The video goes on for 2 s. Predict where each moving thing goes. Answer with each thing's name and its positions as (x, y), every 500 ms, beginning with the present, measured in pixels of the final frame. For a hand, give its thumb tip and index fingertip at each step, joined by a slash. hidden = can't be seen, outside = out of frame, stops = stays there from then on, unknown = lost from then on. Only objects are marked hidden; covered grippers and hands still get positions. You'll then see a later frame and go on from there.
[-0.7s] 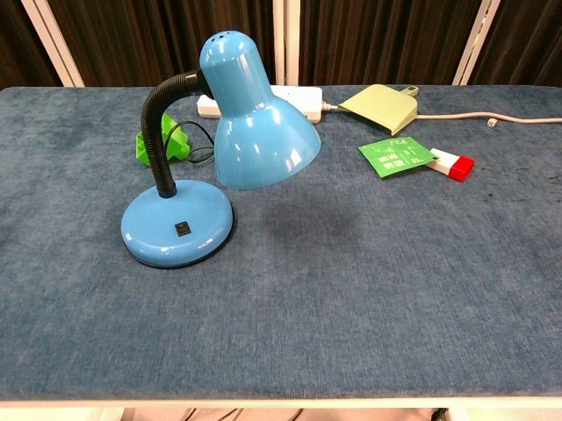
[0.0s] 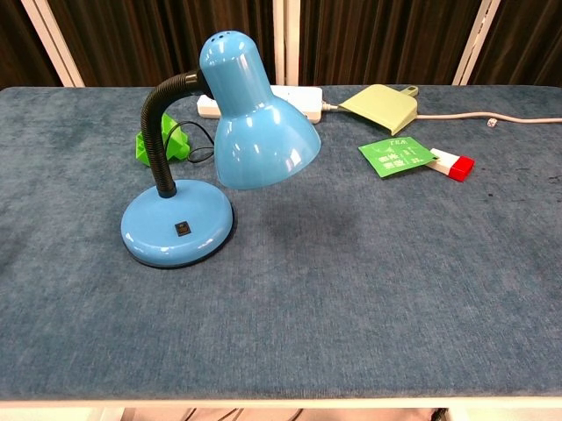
five-fingered robot hand: outside (20, 289)/(83, 218) (107, 284)/(164, 215) (129, 292)/(186, 232) (130, 296)/(187, 233)

